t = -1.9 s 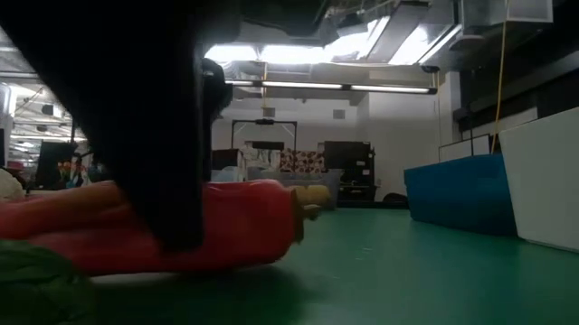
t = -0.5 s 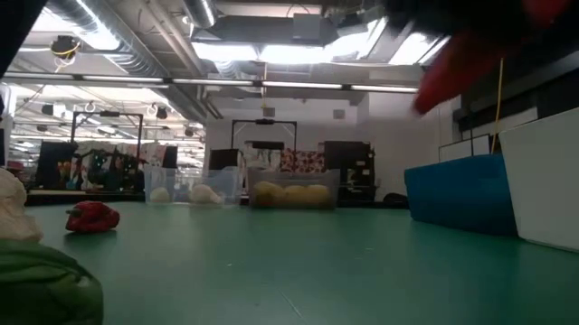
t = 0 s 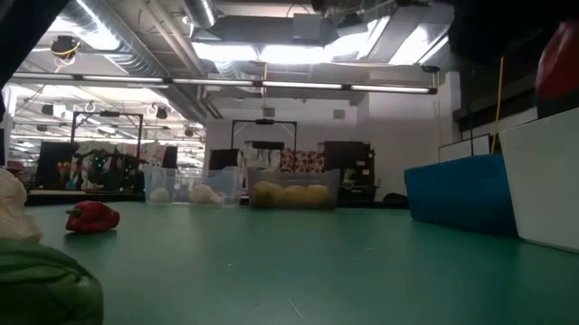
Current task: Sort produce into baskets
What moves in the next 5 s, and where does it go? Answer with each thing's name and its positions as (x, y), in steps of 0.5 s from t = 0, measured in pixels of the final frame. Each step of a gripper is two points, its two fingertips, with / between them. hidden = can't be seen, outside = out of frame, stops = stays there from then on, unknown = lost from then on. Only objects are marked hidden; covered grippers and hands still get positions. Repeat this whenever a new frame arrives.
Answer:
long red pepper: (565, 61) (573, 52) hidden hidden hidden hidden hidden hidden hidden hidden hidden
wrinkled red pepper: (92, 218) (92, 218) (92, 218) (92, 218) (92, 218) (92, 218) (92, 218) (92, 218) (92, 218) (97, 218) (106, 216)
robot's left gripper: outside outside outside outside (327, 62)/(323, 59) (179, 51)/(169, 37) (143, 108)/(128, 95) (125, 164)/(86, 155) (119, 183)/(73, 177) (131, 231)/(86, 237) (136, 230)/(116, 231)

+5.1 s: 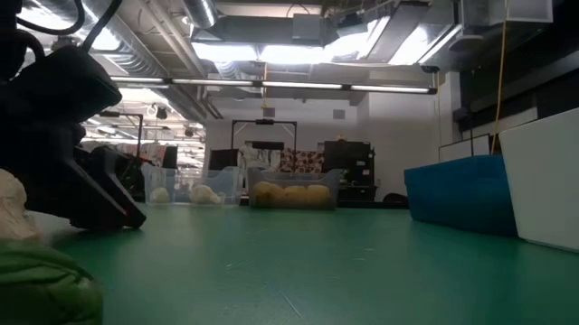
wrinkled red pepper: (109, 216) (222, 112) hidden hidden hidden hidden hidden hidden hidden hidden hidden
green pepper: (42, 287) (42, 287) (42, 287) (42, 287) (42, 287) (42, 287) (42, 287) (42, 287) (42, 287) (43, 287) (85, 263)
robot's left gripper: (137, 226)/(119, 226) (250, 119)/(249, 108) outside outside outside outside outside (205, 89)/outside (152, 128)/outside (95, 308)/outside outside

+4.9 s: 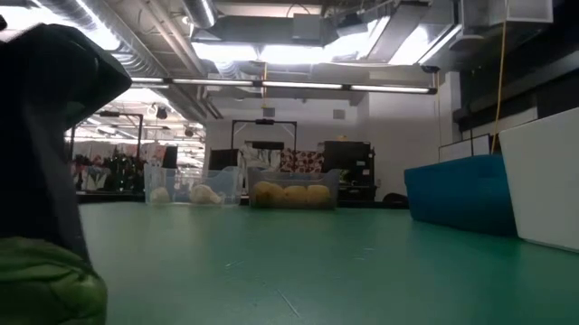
green pepper: (46, 285) (239, 172) (355, 104) hidden hidden hidden hidden hidden hidden hidden hidden
white garlic bulb: hidden hidden (9, 215) (9, 215) (9, 215) (9, 215) (9, 215) (9, 215) (9, 215) (16, 203) (203, 56)
robot's left gripper: outside (176, 221)/(145, 237) (449, 70)/(462, 66) outside outside outside (295, 76)/(260, 41) (23, 92)/outside (41, 198)/outside (30, 230)/outside (226, 69)/(229, 56)

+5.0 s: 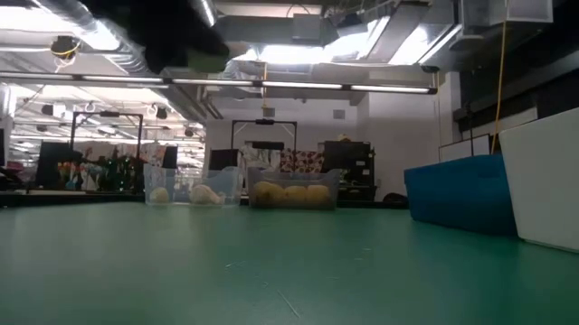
white garlic bulb: (203, 56) (194, 102) (185, 148) (178, 193) stops
white garlic bulb: hidden hidden hidden hidden hidden hidden hidden hidden (9, 193) (140, 148) (230, 123)
robot's left gripper: (226, 69)/(229, 56) (201, 99)/(210, 96) (188, 150)/(199, 153) (204, 136)/(215, 129) outside outside outside outside outside (243, 72)/(243, 71) (240, 109)/(241, 109)

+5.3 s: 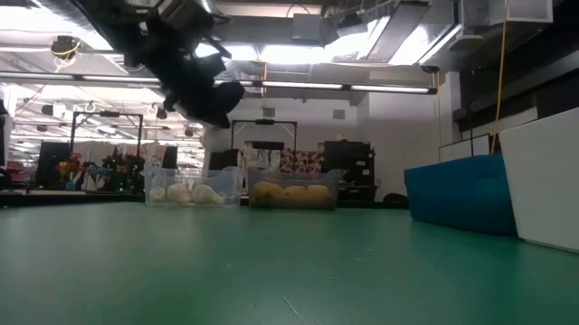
white garlic bulb: (216, 137) (212, 179) (224, 191) stops
white garlic bulb: hidden hidden hidden hidden hidden hidden hidden (71, 204) (73, 205) (65, 204) (55, 203)
robot's left gripper: (229, 126)/(230, 126) (216, 131)/(226, 133) (214, 119)/(213, 106) outside outside outside (27, 208)/outside (134, 119)/(140, 102) (117, 118)/(104, 112) (110, 164)/(46, 167) (97, 201)/(23, 219)

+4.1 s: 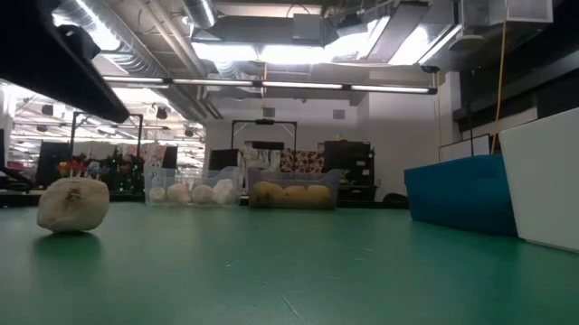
white garlic bulb: (73, 205) (63, 204) (53, 203) (43, 202) (128, 152) (181, 124) (186, 131) (194, 141) (208, 168) (221, 190) (222, 190)
robot's left gripper: (123, 123)/(111, 118) (121, 165)/(55, 171) (94, 211)/(23, 230) (77, 223)/(24, 237) (127, 210)/(109, 219) (206, 99)/(213, 100) (197, 122)/(207, 122) (202, 139)/(210, 140) (201, 139)/(215, 140) (210, 53)/(216, 25) outside

